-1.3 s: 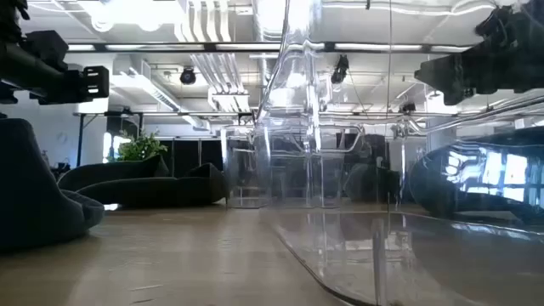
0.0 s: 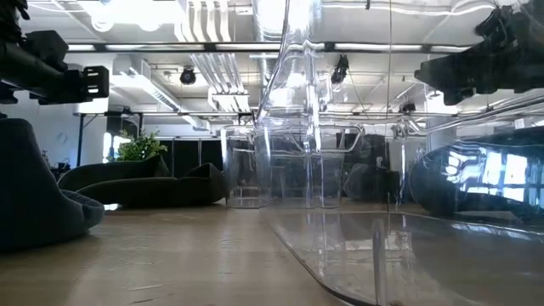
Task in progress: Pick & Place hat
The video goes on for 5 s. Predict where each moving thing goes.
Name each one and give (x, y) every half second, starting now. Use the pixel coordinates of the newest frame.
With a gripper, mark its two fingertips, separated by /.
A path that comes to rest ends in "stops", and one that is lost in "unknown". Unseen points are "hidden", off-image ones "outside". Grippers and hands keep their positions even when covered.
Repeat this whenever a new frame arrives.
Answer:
dark grey cap: (398, 181) (398, 181) (398, 181) (398, 181) (398, 181) (374, 141) (332, 98) (292, 141) (277, 156) (272, 158) (272, 158)
robot's left gripper: (82, 98)/(90, 98) (82, 98)/(90, 98) (82, 98)/(90, 98) (82, 98)/(90, 98) (82, 98)/(90, 98) (82, 98)/(90, 98) (82, 98)/(90, 98) (82, 98)/(90, 98) (82, 98)/(91, 98) (89, 96)/(97, 94) (101, 99)/(105, 92)
robot's right gripper: (420, 69)/(415, 75) (415, 58)/(413, 73) (401, 102)/(408, 110) (432, 147)/(438, 143) (419, 182)/(427, 171) (407, 165)/(407, 165) (342, 34)/(342, 34) (286, 92)/(286, 93) (258, 86)/(271, 104) (266, 50)/(279, 69) (303, 67)/(319, 81)

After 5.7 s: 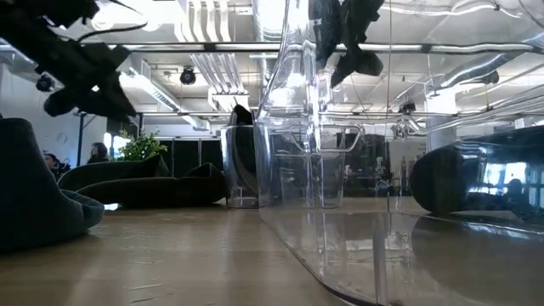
dark grey cap: (272, 158) (272, 158) (272, 158) (272, 158) (272, 158) (279, 159) (279, 163) (253, 167) stops
dark olive cap: (143, 183) (143, 183) (143, 183) (178, 100) (221, 47) (255, 102) (269, 140) (252, 160) (258, 160) stops
clear plastic bin: (283, 167) (283, 167) (283, 167) (283, 167) (283, 167) (288, 167) (282, 167) (250, 167) (258, 167) stops
robot's left gripper: (130, 126)/(137, 122) (126, 163)/(138, 159) (114, 186)/(118, 183) (132, 125)/(132, 125) (203, 38)/(203, 38) (216, 98)/(216, 98) (242, 128)/(243, 128) (225, 153)/(227, 153) (209, 131)/(223, 128) (197, 43)/(206, 29) (161, 52)/(162, 37)
robot's right gripper: (307, 76)/(322, 88) (307, 76)/(320, 88) (306, 74)/(319, 87) (331, 65)/(346, 73) (363, 45)/(379, 50) (380, 57)/(398, 60) (389, 45)/(406, 49) (390, 45)/(407, 48) (390, 47)/(405, 51) (420, 59)/(429, 70) (524, 138)/(532, 143)

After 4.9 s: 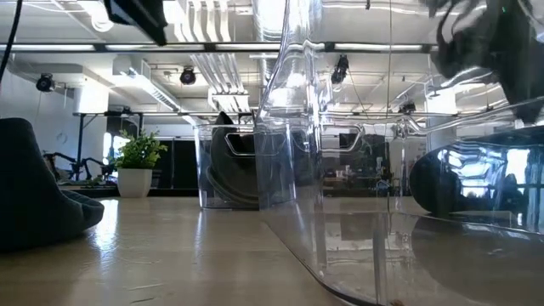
blue denim cap: (493, 176) (493, 176) (493, 176) (460, 53) (433, 48) (412, 127) (413, 177) (417, 179) stops
grey-blue denim cap: (30, 189) (30, 189) (30, 189) (30, 189) (29, 188) (28, 188) (28, 188) (28, 188) (28, 189) (42, 171) hidden
clear plastic bin: (412, 153) (412, 153) (396, 153) (391, 153) (389, 153) (382, 153) (357, 153) (368, 153) stops
robot's left gripper: (165, 42)/(167, 27) (141, 54)/(142, 36) (132, 49)/(133, 29) (71, 77)/(75, 63) outside outside outside outside outside outside outside
robot's right gripper: (520, 119)/(527, 123) (532, 192)/(540, 198) (542, 208)/(542, 211) (507, 69)/(508, 69) (432, 15)/(432, 15) (382, 42)/(382, 42) (416, 103)/(429, 101) (403, 84)/(424, 86) (375, 36)/(403, 51) (384, 32)/(414, 49) (398, 23)/(426, 35)

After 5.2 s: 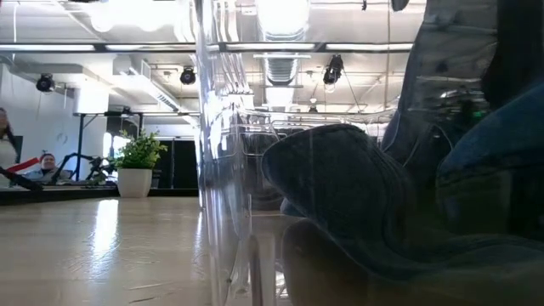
blue denim cap: (418, 180) (418, 180) (369, 188) (308, 197) (246, 206) (266, 203) (314, 192) (314, 187) stops
grey-blue denim cap: hidden (327, 19) (310, 39) (289, 64) (268, 89) (275, 99) (293, 110) (293, 115) stops
clear plastic bin: (372, 153) (372, 153) (344, 152) (310, 150) (275, 149) (280, 148) (309, 146) (327, 144) stops
robot's left gripper: outside outside (275, 129)/(281, 124) (197, 90)/(221, 62) (7, 49)/outside (38, 176)/(43, 125) (106, 148)/(111, 108) outside outside outside (138, 43)/(129, 16)
robot's right gripper: (398, 15)/(423, 28) outside/(450, 13) (447, 18)/(464, 31) (444, 19)/(460, 32) (460, 14)/(465, 46) (451, 105)/(459, 147) (414, 126)/(422, 143) outside/(452, 11) outside outside outside/(409, 28)

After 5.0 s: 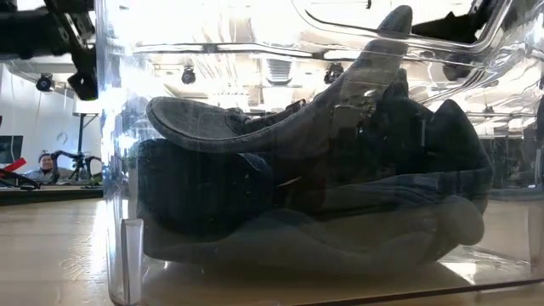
robot's left gripper: (138, 43)/(129, 16) (120, 23)/outside (128, 50)/(112, 25) (126, 45)/(110, 20) (130, 78)/(119, 57) (134, 84)/(124, 64) (134, 84)/(125, 65) (134, 84)/(125, 65) (134, 85)/(125, 65) (134, 85)/(125, 65) (136, 86)/(127, 70)
robot's right gripper: outside/(409, 28) (438, 18)/(421, 48) (449, 31)/(430, 61) (450, 27)/(431, 57) (446, 52)/(430, 78) (424, 66)/(418, 87) (420, 69)/(417, 89) (421, 68)/(416, 86) (443, 52)/(424, 67) (441, 57)/(423, 71) (441, 57)/(423, 72)

